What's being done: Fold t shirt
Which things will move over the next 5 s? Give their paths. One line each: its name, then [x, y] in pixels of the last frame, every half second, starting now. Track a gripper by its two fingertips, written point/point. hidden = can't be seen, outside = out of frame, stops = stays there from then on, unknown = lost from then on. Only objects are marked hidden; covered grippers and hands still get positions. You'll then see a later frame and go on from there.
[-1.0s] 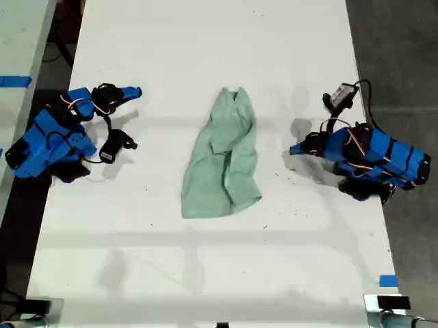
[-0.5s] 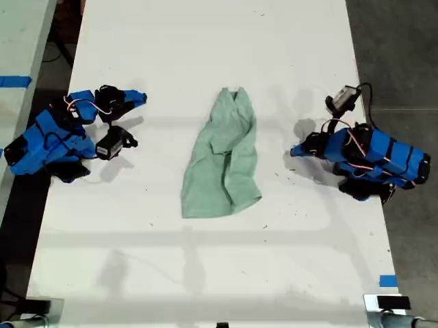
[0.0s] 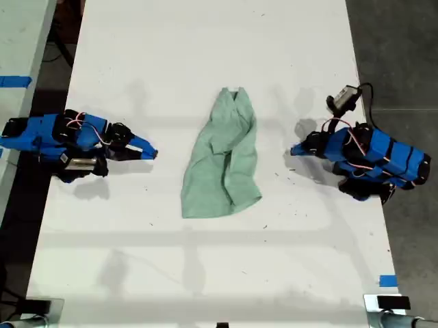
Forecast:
green t-shirt: [222, 163] [222, 163] [220, 162] [218, 162] [220, 159] [224, 155] stops
robot's left gripper: [158, 154]/[158, 154] [168, 176]/[168, 176] [179, 197]/[179, 209] [193, 200]/[193, 202] [188, 190]/[188, 190] [216, 179]/[216, 179] [239, 184]/[232, 203] [211, 118]/[211, 118] [148, 89]/[148, 89] [140, 86]/[140, 86] [140, 86]/[140, 86]

